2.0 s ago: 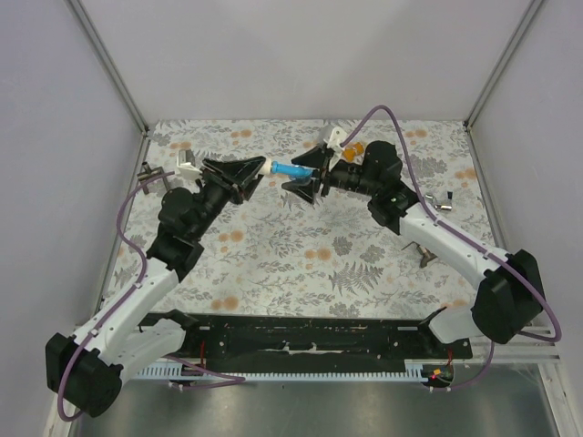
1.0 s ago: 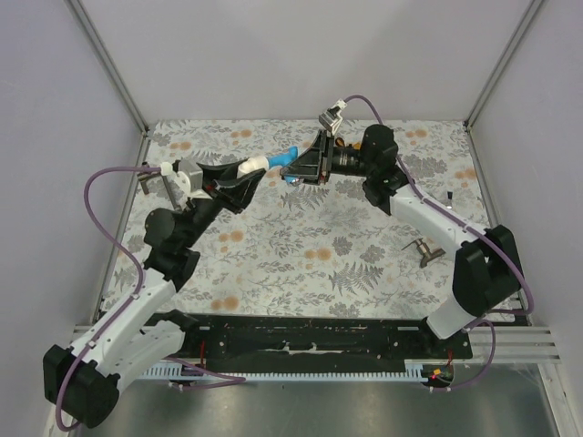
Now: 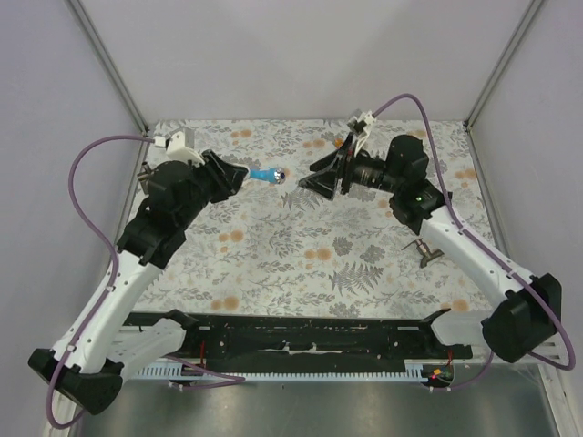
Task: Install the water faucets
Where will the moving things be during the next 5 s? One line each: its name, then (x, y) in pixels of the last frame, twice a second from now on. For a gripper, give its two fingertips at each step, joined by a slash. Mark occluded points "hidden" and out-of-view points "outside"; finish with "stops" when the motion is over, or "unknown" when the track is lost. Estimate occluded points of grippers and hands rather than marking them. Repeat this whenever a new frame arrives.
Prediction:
blue faucet: (267, 175) (275, 189) (283, 186) (287, 180) (292, 177) (307, 176) (311, 170) (307, 177) (305, 165) (303, 161) (300, 158)
white elbow pipe fitting: (241, 173) (249, 187) (258, 188) (262, 185) (265, 183) (275, 182) (278, 179) (270, 191) (269, 175) (269, 171) (270, 168)
robot's left gripper: (234, 172)/(244, 169) (246, 188)/(255, 182) (253, 189)/(261, 183) (261, 189)/(269, 183) (262, 186)/(269, 180) (275, 183)/(280, 179) (278, 177)/(284, 179) (271, 183)/(279, 197) (239, 167)/(264, 184) (245, 175)/(259, 162) (269, 175)/(271, 154)
robot's right gripper: (300, 182)/(309, 167) (283, 213)/(291, 194) (280, 209)/(288, 191) (278, 209)/(290, 185) (296, 197)/(308, 174) (300, 188)/(309, 166) (303, 182)/(302, 175) (302, 191)/(302, 188) (298, 176)/(300, 175) (299, 159)/(303, 155) (292, 168)/(296, 161)

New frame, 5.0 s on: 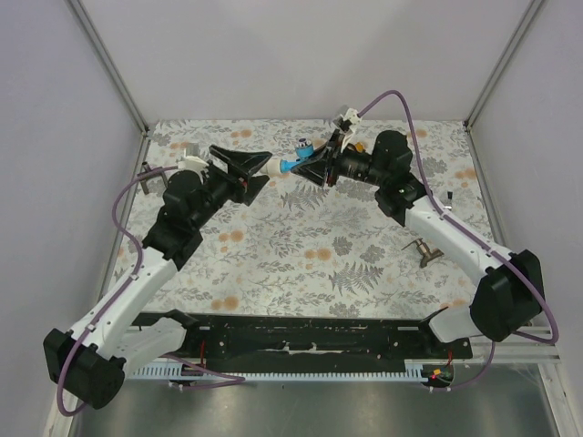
white elbow pipe fitting: (270, 168) (272, 175) (271, 187) (265, 175) (266, 174) (277, 183) (278, 186) (278, 188) (281, 187) (284, 194) (294, 192)
robot's left gripper: (268, 175)/(270, 154) (274, 181)/(273, 158) (269, 183)/(267, 166) (255, 157)/(254, 155) (245, 151)/(247, 147) (232, 161)/(256, 172) (260, 181)/(278, 205) (277, 174)/(291, 198) (288, 179)/(293, 190) (285, 180)/(300, 194) (269, 186)/(290, 201)
robot's right gripper: (292, 168)/(296, 162) (287, 167)/(291, 160) (284, 173)/(287, 166) (288, 173)/(291, 167) (286, 175)/(288, 171) (290, 162)/(292, 157) (289, 164)/(290, 158) (288, 165)/(288, 158) (286, 170)/(286, 164) (286, 177)/(289, 170) (302, 173)/(308, 172)

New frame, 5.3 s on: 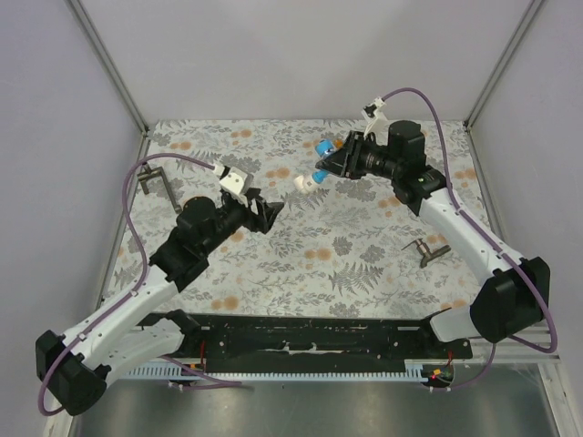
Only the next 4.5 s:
blue faucet: (326, 159) (311, 162) (304, 167) (299, 171) (326, 167) (389, 164) (416, 169) stops
white elbow pipe fitting: (305, 184) (291, 189) (286, 195) (285, 198) (310, 190) (369, 178) (394, 177) stops
robot's left gripper: (262, 190)/(283, 203) (280, 188)/(295, 204) (296, 194)/(300, 202) (290, 194)/(301, 205) (251, 185)/(276, 194) (202, 210)/(227, 204) (187, 218)/(213, 210) (160, 212)/(190, 201) (132, 203)/(165, 188) (128, 197)/(162, 182)
robot's right gripper: (318, 164)/(323, 164) (306, 166)/(308, 162) (294, 177)/(295, 172) (293, 180)/(294, 175) (312, 167)/(317, 167) (399, 165)/(402, 171) (411, 157)/(420, 176) (444, 158)/(463, 178) (451, 145)/(479, 162) (450, 162)/(482, 178)

